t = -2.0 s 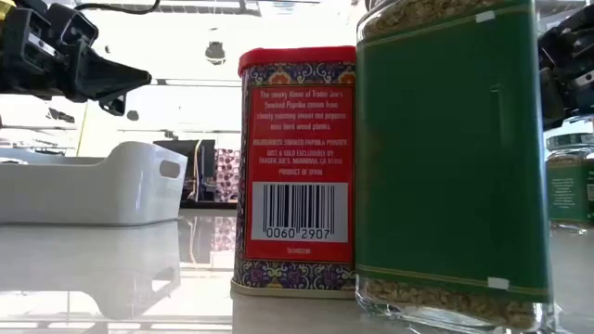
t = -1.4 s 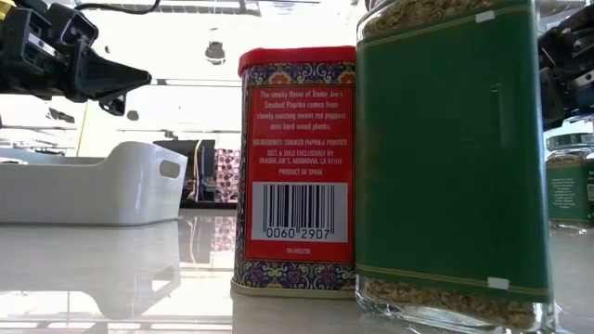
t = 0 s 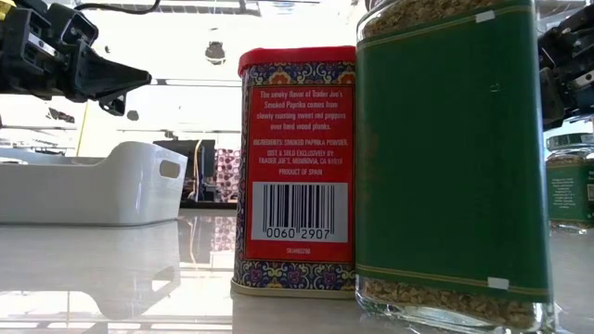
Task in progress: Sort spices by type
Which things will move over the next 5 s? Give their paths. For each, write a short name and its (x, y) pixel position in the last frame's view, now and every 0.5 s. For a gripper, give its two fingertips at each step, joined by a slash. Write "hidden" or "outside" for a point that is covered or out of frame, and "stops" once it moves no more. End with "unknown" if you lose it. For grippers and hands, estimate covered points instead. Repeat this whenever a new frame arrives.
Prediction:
robot's right gripper: (459, 134)/(451, 139) (459, 134)/(451, 139) (459, 134)/(450, 139) (458, 125)/(449, 131) (453, 101)/(446, 107) (446, 70)/(442, 79) (430, 53)/(426, 71) (375, 49)/(377, 66) (314, 86)/(320, 96) (287, 142)/(292, 150) (286, 164)/(292, 171)

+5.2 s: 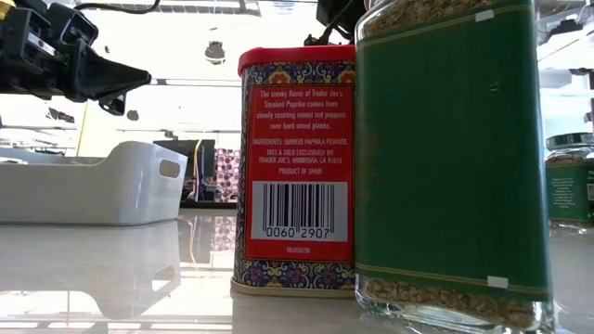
robot's right gripper: (286, 165)/(292, 171) (286, 163)/(294, 170) (286, 161)/(293, 168) (281, 150)/(289, 159) (279, 147)/(287, 156) (278, 146)/(287, 156) (270, 138)/(284, 152) (272, 141)/(284, 153) (271, 156)/(284, 167) (285, 178)/(295, 185) (289, 176)/(300, 184)

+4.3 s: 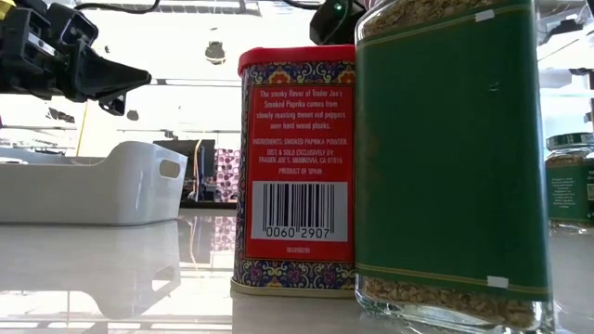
robot's right gripper: (275, 175)/(287, 183) (290, 182)/(301, 189) (284, 160)/(292, 167) (291, 163)/(296, 168) (288, 161)/(298, 169) (282, 157)/(293, 165) (281, 157)/(292, 165) (279, 155)/(294, 166) (282, 159)/(297, 168) (285, 160)/(299, 170) (288, 166)/(302, 175)

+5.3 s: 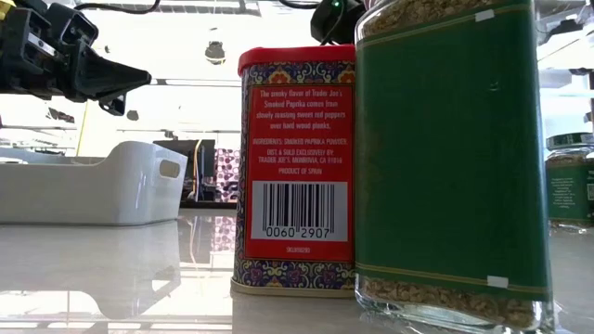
robot's right gripper: (287, 167)/(302, 176) (292, 170)/(306, 178) (299, 175)/(313, 182) (280, 148)/(297, 160) (280, 174)/(295, 180) (285, 181)/(302, 188) (295, 181)/(307, 187) (287, 118)/(294, 125) (312, 124)/(313, 129) (313, 148)/(311, 151) (312, 174)/(311, 177)

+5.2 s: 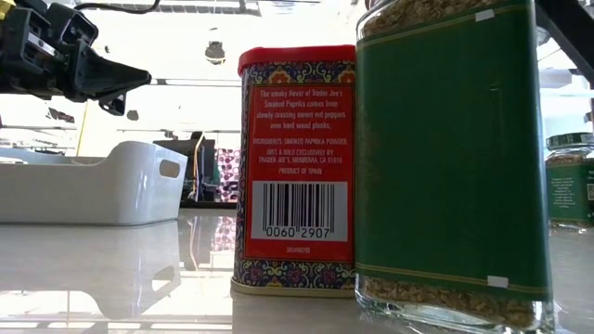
robot's right gripper: (309, 172)/(308, 175) (309, 169)/(308, 173) (308, 173)/(307, 176) (310, 175)/(308, 176) (310, 175)/(311, 178) (312, 177)/(313, 179) (313, 176)/(315, 179) (313, 172)/(316, 176) (313, 150)/(317, 156) (295, 140)/(307, 152) (306, 100)/(324, 111)

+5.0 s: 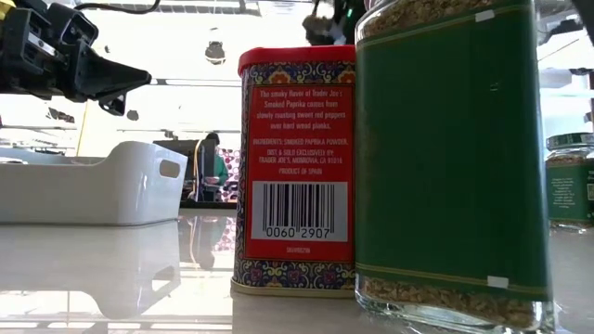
robot's left gripper: (143, 88)/(143, 88) (146, 86)/(146, 86) (148, 60)/(148, 60) (201, 49)/(201, 49) (234, 70)/(234, 70) (253, 82)/(257, 69) (257, 85)/(263, 58) (250, 50)/(239, 30) outside outside outside
robot's right gripper: (306, 100)/(324, 111) (365, 72)/(394, 83) (409, 87)/(436, 100) (476, 89)/(489, 106) (522, 109)/(525, 124) (545, 111)/(541, 127) (547, 111)/(540, 127) (537, 97)/(542, 123) (497, 85)/(517, 118) (485, 88)/(508, 120) (485, 88)/(508, 120)

